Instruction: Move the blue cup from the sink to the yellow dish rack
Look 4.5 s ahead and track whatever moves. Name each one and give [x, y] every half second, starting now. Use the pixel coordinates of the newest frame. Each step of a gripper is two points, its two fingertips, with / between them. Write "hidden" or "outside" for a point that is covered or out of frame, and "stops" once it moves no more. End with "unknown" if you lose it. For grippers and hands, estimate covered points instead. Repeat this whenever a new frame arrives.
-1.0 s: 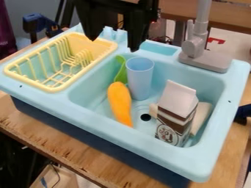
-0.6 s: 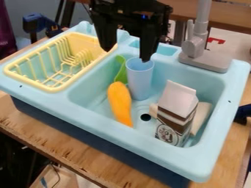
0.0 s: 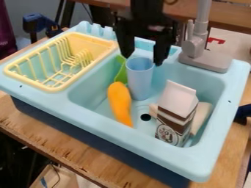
light blue plastic cup: [140, 78] [140, 78] [140, 78] [141, 62] [124, 41] [79, 20] [47, 30] [39, 50] [40, 63] [42, 72]
black robot gripper: [127, 58]/[158, 66] [136, 66]/[165, 74] [137, 75]/[163, 82] [144, 57]/[156, 61] [132, 35]/[135, 37] [90, 12]/[93, 14] [58, 25]/[61, 27] [47, 44]/[50, 46] [47, 58]/[51, 60] [43, 65]/[54, 67]

